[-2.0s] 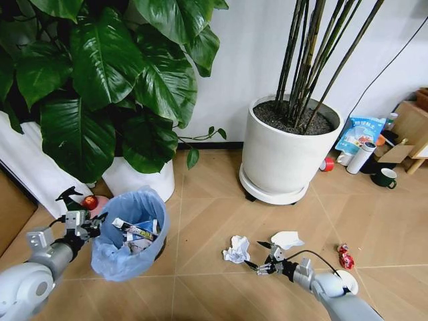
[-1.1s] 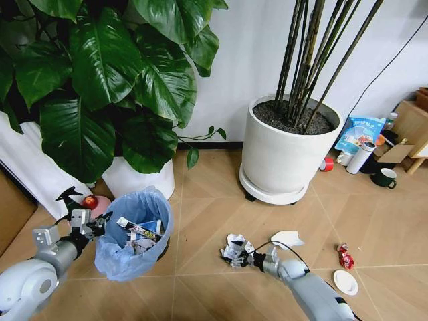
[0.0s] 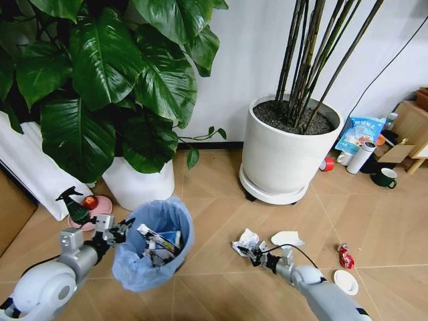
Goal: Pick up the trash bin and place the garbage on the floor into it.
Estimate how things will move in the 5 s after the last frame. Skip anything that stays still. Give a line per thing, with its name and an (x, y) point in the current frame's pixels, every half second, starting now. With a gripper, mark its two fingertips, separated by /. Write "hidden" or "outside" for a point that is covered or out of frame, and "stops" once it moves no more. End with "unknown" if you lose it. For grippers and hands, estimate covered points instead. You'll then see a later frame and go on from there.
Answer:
trash bin with blue liner: (153, 244) (164, 247) (173, 236) (173, 232) (171, 232) (169, 231) (167, 231) (163, 231) (160, 230) (158, 229) (157, 227)
crumpled white paper: (247, 243) (255, 207) (204, 179) (175, 205) (178, 220) (181, 234) (179, 237) (176, 237) (173, 236) (171, 235) (170, 233)
robot's left gripper: (132, 220)/(132, 220) (144, 221)/(144, 221) (152, 211)/(152, 211) (152, 208)/(152, 208) (151, 207)/(151, 207) (150, 207)/(150, 207) (142, 211)/(142, 211) (136, 209)/(137, 209) (136, 208)/(137, 208) (135, 207)/(135, 207) (134, 205)/(134, 205)
robot's right gripper: (238, 247)/(238, 247) (246, 210)/(246, 210) (198, 186)/(197, 186) (171, 207)/(170, 209) (178, 198)/(173, 212) (185, 197)/(179, 220) (251, 196)/(236, 205) (279, 223)/(262, 232) (295, 240)/(278, 250) (296, 240)/(283, 250) (285, 243)/(280, 247)

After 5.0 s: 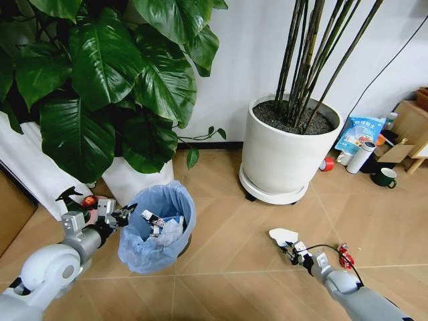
trash bin with blue liner: (157, 227) (159, 230) (162, 232) (164, 234) (165, 233) (166, 232) (167, 231) (160, 227) (153, 223) stops
crumpled white paper: (170, 233) (172, 235) (174, 237) (177, 239) hidden hidden hidden hidden hidden hidden hidden
white face mask: (284, 237) (264, 218) (244, 198) (223, 179) (208, 198) (192, 217) (176, 236) (169, 232) (162, 227) stops
robot's left gripper: (134, 205)/(134, 205) (134, 205)/(134, 205) (137, 208)/(137, 208) (142, 211)/(142, 211) (145, 209)/(145, 209) (147, 208)/(147, 208) (146, 207)/(146, 207) (136, 203)/(136, 203) (130, 202)/(130, 202) stops
robot's right gripper: (285, 243)/(280, 247) (280, 240)/(280, 240) (259, 214)/(259, 214) (221, 183)/(221, 183) (179, 204)/(179, 204) (177, 213)/(177, 215) (180, 200)/(181, 216) (233, 170)/(222, 183) (297, 208)/(279, 214) (340, 254)/(317, 256) (352, 274)/(329, 273)

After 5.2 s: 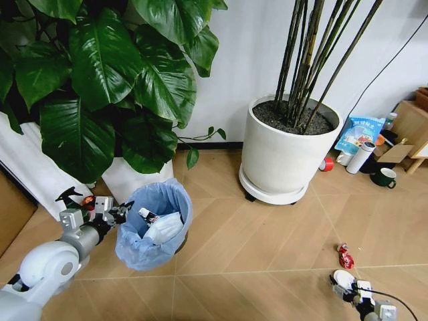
trash bin with blue liner: (154, 225) (154, 225) (153, 224) (153, 224) (158, 227) (170, 227) (181, 227) (182, 227) (180, 225) (171, 220) (167, 217)
white face mask: (163, 228) (163, 228) (162, 228) (163, 228) (167, 231) (178, 231) (190, 232) (191, 231) (189, 229) (179, 224) (175, 221)
round white lid: (346, 282) (346, 282) (346, 283) (342, 277) (315, 243) (252, 220) (189, 197) (188, 215) (189, 213) (178, 209) (175, 206)
robot's left gripper: (131, 203)/(131, 203) (130, 203)/(131, 203) (129, 202)/(129, 202) (130, 202)/(130, 202) (135, 205)/(135, 205) (154, 203)/(154, 203) (163, 203)/(163, 203) (163, 203)/(163, 203) (160, 201)/(161, 201) (150, 199)/(150, 199) (144, 196)/(144, 196)
robot's right gripper: (353, 280)/(332, 278) (348, 283)/(330, 281) (340, 283)/(336, 283) (338, 282)/(338, 282) (308, 247)/(308, 247) (211, 193)/(211, 193) (187, 206)/(187, 207) (186, 203)/(186, 211) (195, 188)/(191, 209) (242, 184)/(229, 199) (321, 210)/(301, 217)

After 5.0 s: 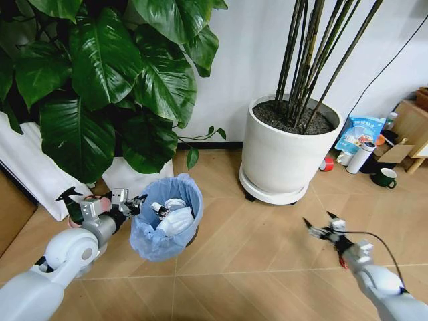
trash bin with blue liner: (167, 217) (166, 216) (166, 215) (165, 215) (165, 215) (166, 216) (171, 221) (176, 227) (180, 231) (178, 228) (173, 228)
white face mask: (175, 221) (175, 221) (174, 220) (174, 219) (173, 219) (175, 220) (179, 226) (185, 231) (188, 235) (187, 232) (183, 232)
round white lid: (175, 206) (174, 205) (174, 204) (173, 204) (173, 203) (174, 205) (179, 210) (184, 217) (188, 223) (186, 220) (182, 220)
red wrapper: (345, 257) (345, 257) (345, 257) (344, 256) (343, 255) (341, 247) (295, 210) (233, 187) (189, 186) (191, 207) (193, 234)
robot's left gripper: (144, 196)/(144, 196) (144, 194)/(144, 194) (143, 194)/(143, 194) (142, 193)/(142, 193) (142, 194)/(142, 194) (143, 195)/(143, 195) (148, 199)/(148, 199) (158, 207)/(158, 207) (161, 207)/(161, 207) (158, 204)/(158, 204) (155, 202)/(155, 202)
robot's right gripper: (321, 210)/(301, 217) (363, 240)/(339, 241) (361, 248)/(337, 246) (352, 248)/(331, 245) (344, 247)/(335, 246) (343, 247)/(338, 246) (305, 208)/(301, 209) (218, 169)/(215, 173) (183, 180)/(180, 184) (181, 194)/(176, 205) (197, 178)/(185, 196)

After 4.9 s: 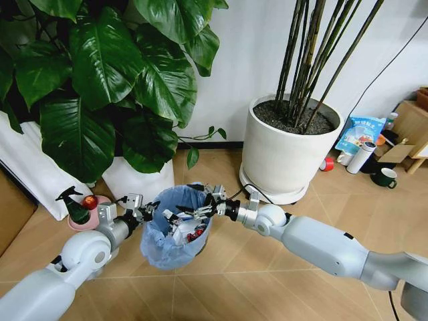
trash bin with blue liner: (177, 227) (160, 231) (142, 235) (131, 236) (132, 233) (130, 230) (129, 229) (128, 226) (127, 224) (128, 222) (129, 221)
white face mask: (186, 231) (170, 235) (154, 239) (143, 240) (144, 237) (143, 234) (141, 232) (140, 230) (140, 228) stops
round white lid: (185, 219) (169, 222) (152, 225) (142, 225) (142, 222) (141, 219) (140, 218) (139, 216) (138, 214) stops
red wrapper: (196, 233) (181, 237) (165, 240) (155, 242) (156, 238) (155, 235) (153, 234) (152, 230) (151, 228) (152, 226) (152, 225)
robot's left gripper: (157, 203)/(157, 203) (144, 201)/(144, 201) (106, 210)/(106, 210) (104, 216)/(104, 216) (106, 214)/(106, 214) (104, 210)/(104, 210) (103, 210)/(103, 210) (101, 207)/(101, 207) (100, 205)/(100, 205) stops
robot's right gripper: (187, 188)/(179, 207) (244, 163)/(228, 173) (320, 187)/(299, 192) (366, 216)/(339, 218) (370, 217)/(342, 220) stops

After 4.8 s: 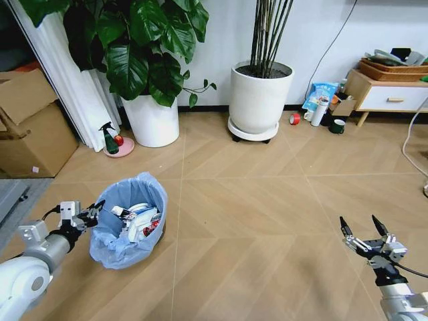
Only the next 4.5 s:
trash bin with blue liner: (128, 221) (129, 221) (129, 221) (128, 221) (128, 221) (128, 223) (119, 220) (122, 232) (120, 236) (120, 236)
white face mask: (141, 225) (142, 225) (142, 225) (141, 225) (141, 225) (140, 226) (131, 222) (134, 233) stops
round white lid: (139, 211) (140, 212) (140, 211) (139, 212) (139, 211) (138, 213) (128, 212) (130, 225) (128, 230) (128, 230)
red wrapper: (152, 225) (152, 225) (152, 225) (152, 225) (152, 225) (151, 226) (141, 221) (144, 231) (138, 233) (138, 233)
robot's left gripper: (101, 202)/(101, 202) (102, 204)/(102, 204) (102, 204)/(102, 204) (101, 204)/(101, 204) (101, 204)/(101, 204) (100, 206)/(100, 206) (91, 206)/(91, 205) (96, 219)/(96, 219) (90, 215)/(101, 212) (79, 189)/(105, 185)
robot's right gripper: (371, 217)/(343, 219) (370, 217)/(343, 219) (368, 217)/(341, 219) (366, 217)/(340, 219) (366, 217)/(340, 219) (366, 217)/(339, 220) (365, 217)/(339, 220) (358, 216)/(333, 220) (359, 215)/(334, 219) (348, 191)/(322, 193)

